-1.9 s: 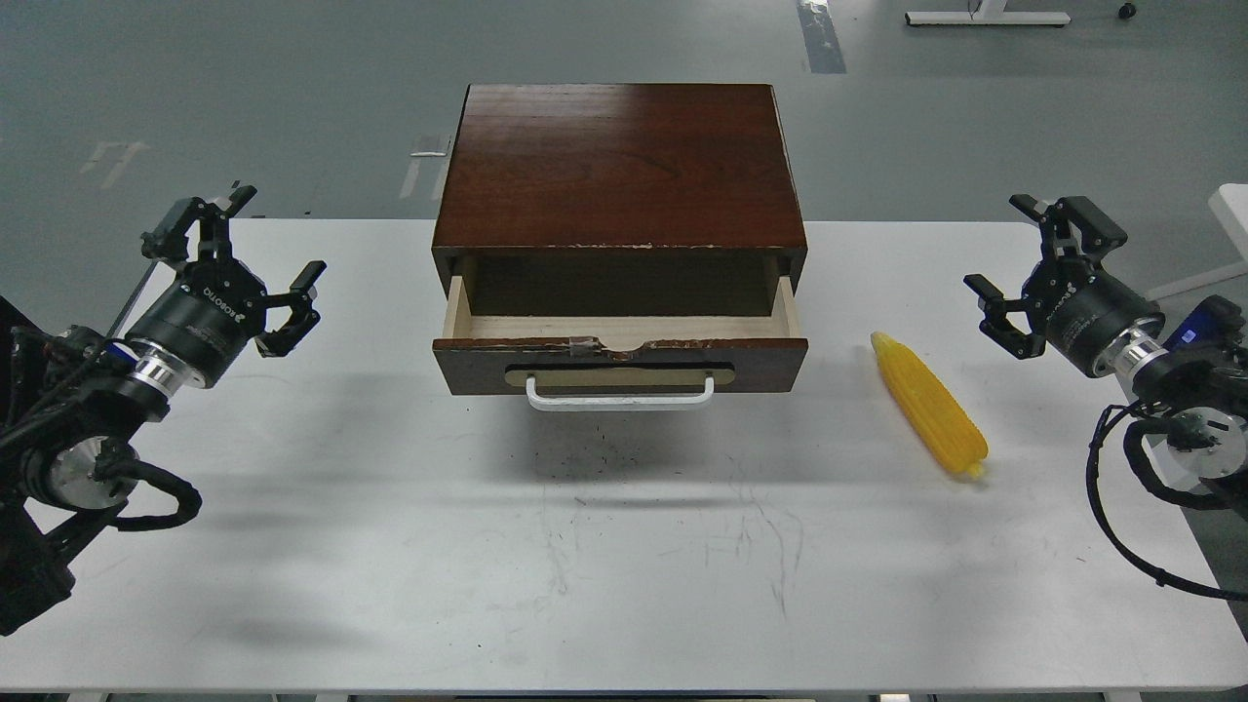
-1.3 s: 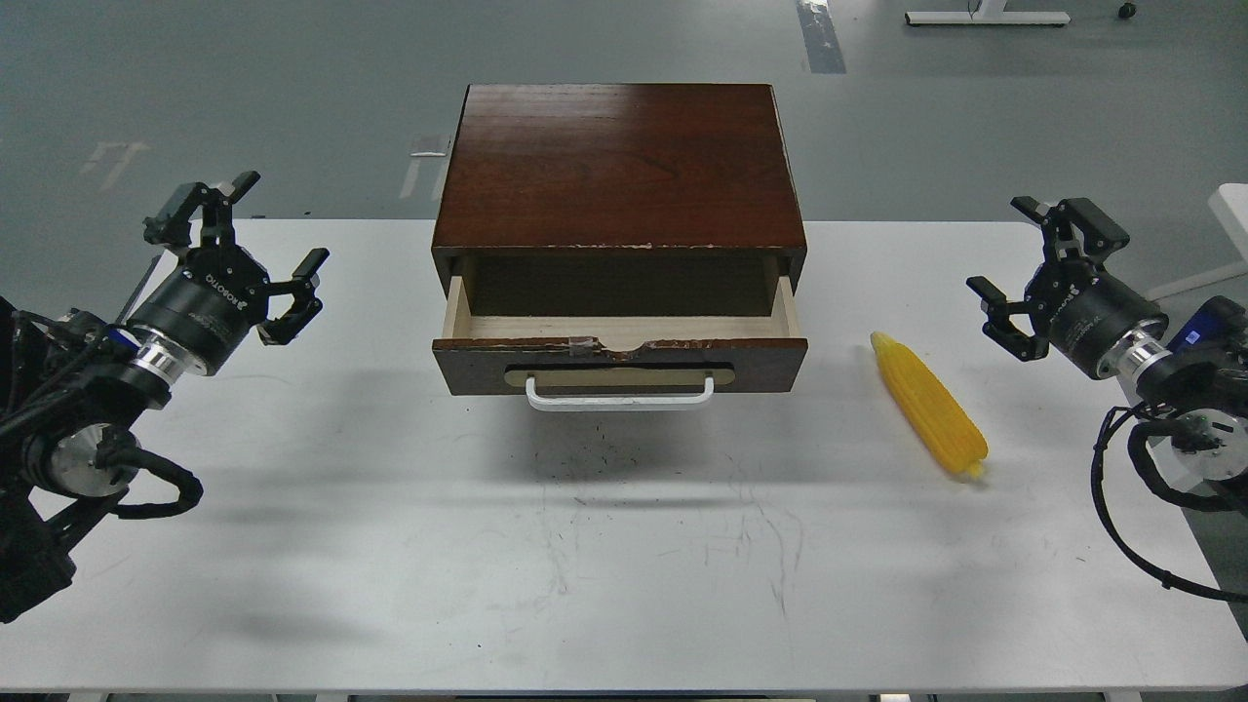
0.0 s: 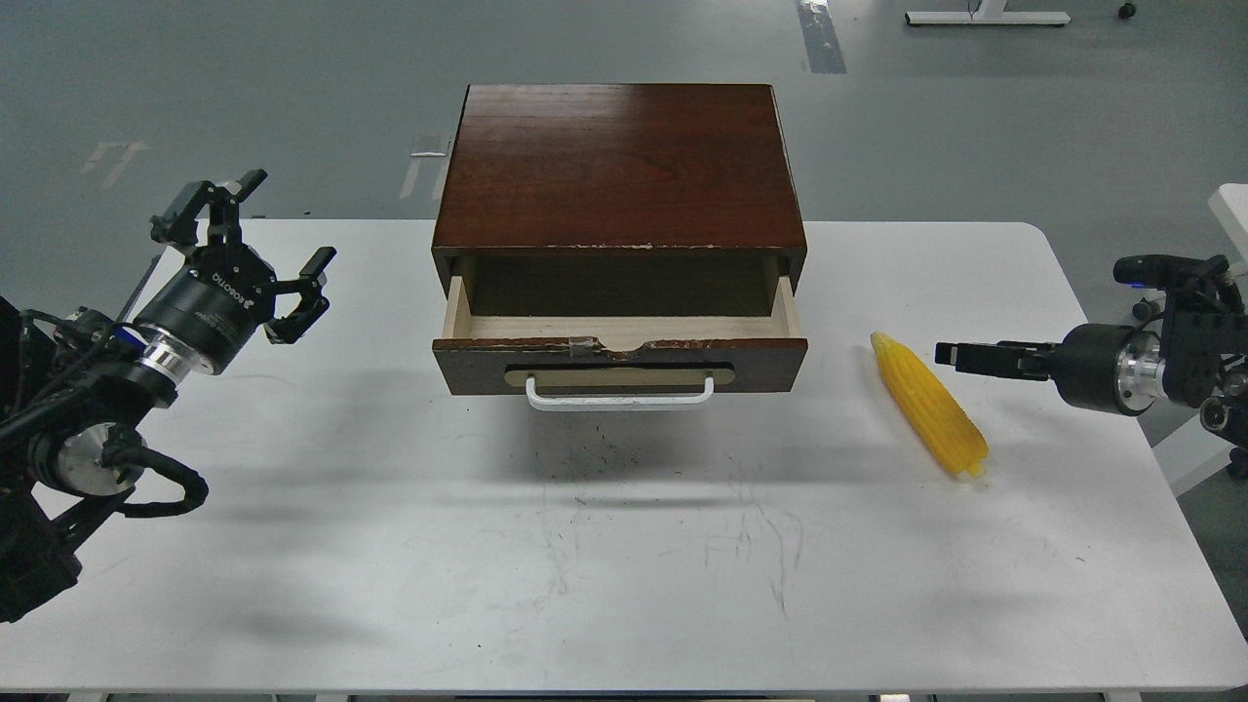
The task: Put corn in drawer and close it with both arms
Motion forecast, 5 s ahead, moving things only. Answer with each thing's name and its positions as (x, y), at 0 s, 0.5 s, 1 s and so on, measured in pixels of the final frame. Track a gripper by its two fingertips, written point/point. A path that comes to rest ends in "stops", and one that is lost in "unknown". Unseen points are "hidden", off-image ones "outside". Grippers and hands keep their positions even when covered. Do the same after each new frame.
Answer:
yellow corn cob: (930, 406) (930, 406) (937, 396) (926, 178) (805, 159) (647, 244) (600, 290) (628, 316) stops
robot's left gripper: (256, 173)/(324, 242) (264, 171)/(329, 241) (262, 170)/(327, 240) (260, 164)/(326, 234) (246, 153)/(314, 225) (235, 151)/(303, 224) (238, 153)/(305, 226) (237, 155)/(304, 227) (235, 154)/(303, 227) (241, 158)/(308, 230) (246, 165)/(312, 237)
robot's right gripper: (943, 355)/(1001, 359) (923, 397)/(976, 394) (937, 411)/(947, 410) (950, 182)/(962, 180) (700, 123)/(709, 111) (607, 249)/(610, 233) (636, 312)/(644, 273) (631, 325)/(645, 262) (636, 122)/(695, 76) (972, 36)/(961, 112) (1006, 210)/(958, 278)

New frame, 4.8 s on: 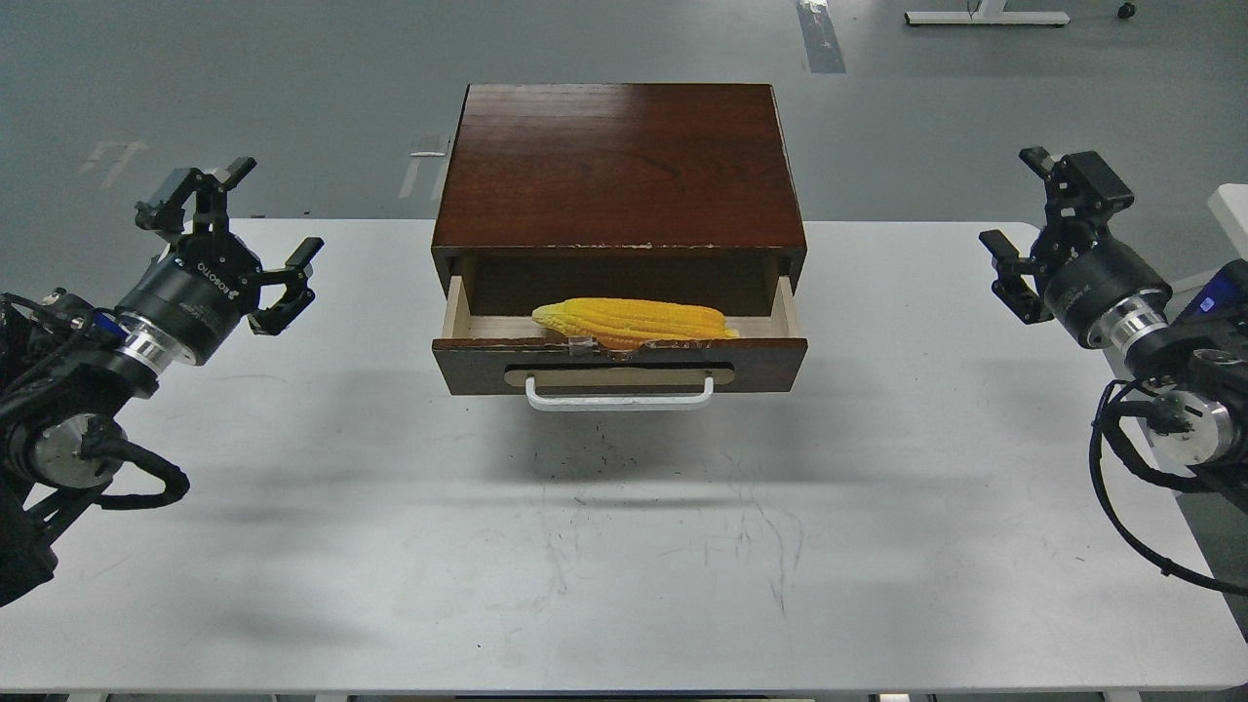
yellow corn cob: (634, 324) (634, 324) (634, 324) (634, 324) (634, 324) (634, 324) (634, 324) (634, 321) (634, 301) (632, 273) hidden
wooden drawer with white handle: (620, 337) (620, 337) (620, 337) (620, 337) (620, 337) (620, 337) (620, 337) (620, 335) (619, 315) (618, 283) (618, 267)
robot's left gripper: (245, 161)/(311, 233) (255, 167)/(312, 241) outside/(315, 52) (564, 289)/(564, 289) (589, 486)/(589, 486) (617, 449)/(617, 449) (613, 437)/(613, 437) (612, 420)/(612, 420) (608, 383)/(608, 383) (609, 349)/(609, 349) (602, 325)/(602, 325)
robot's right gripper: (1035, 168)/(992, 242) (986, 223)/(935, 290) (990, 226)/(940, 293) (985, 240)/(938, 307) (992, 251)/(946, 318) (992, 260)/(947, 326) (993, 264)/(948, 330) (993, 269)/(948, 334) (992, 276)/(948, 341) stops

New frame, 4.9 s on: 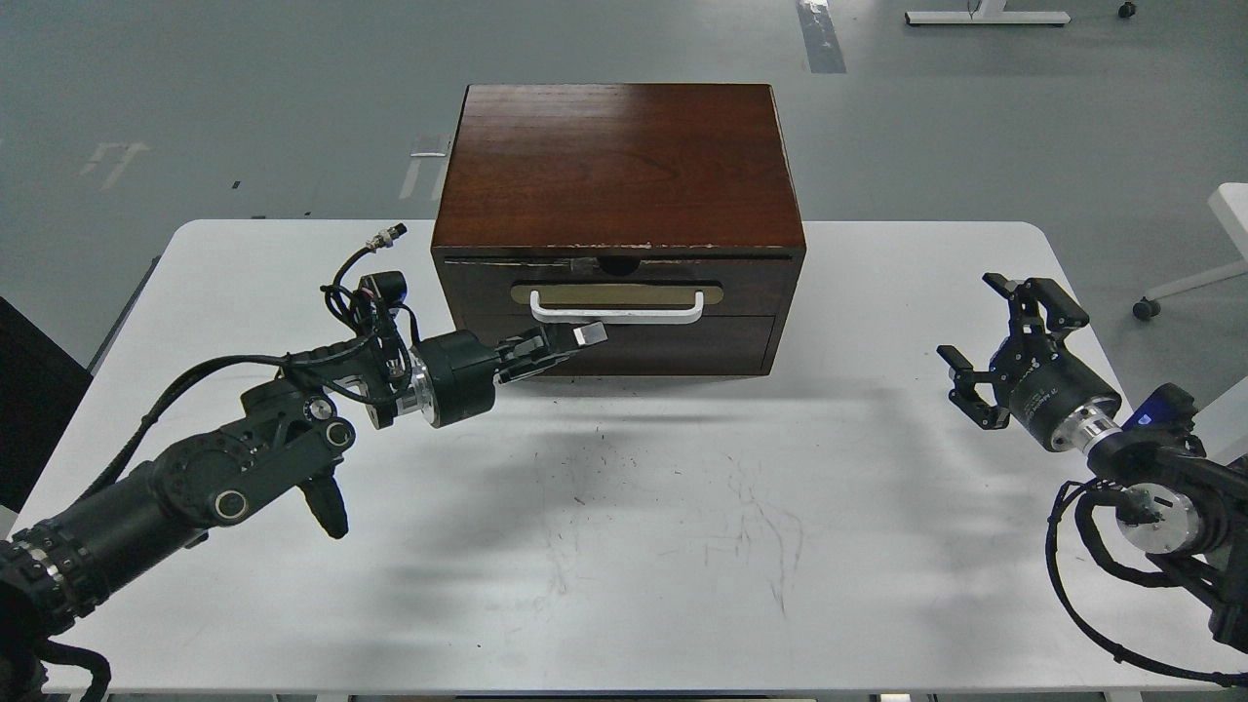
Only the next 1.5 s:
robot's left gripper: (604, 329)/(604, 329) (597, 342)/(597, 342) (478, 174)/(500, 247) (244, 80)/(298, 161)

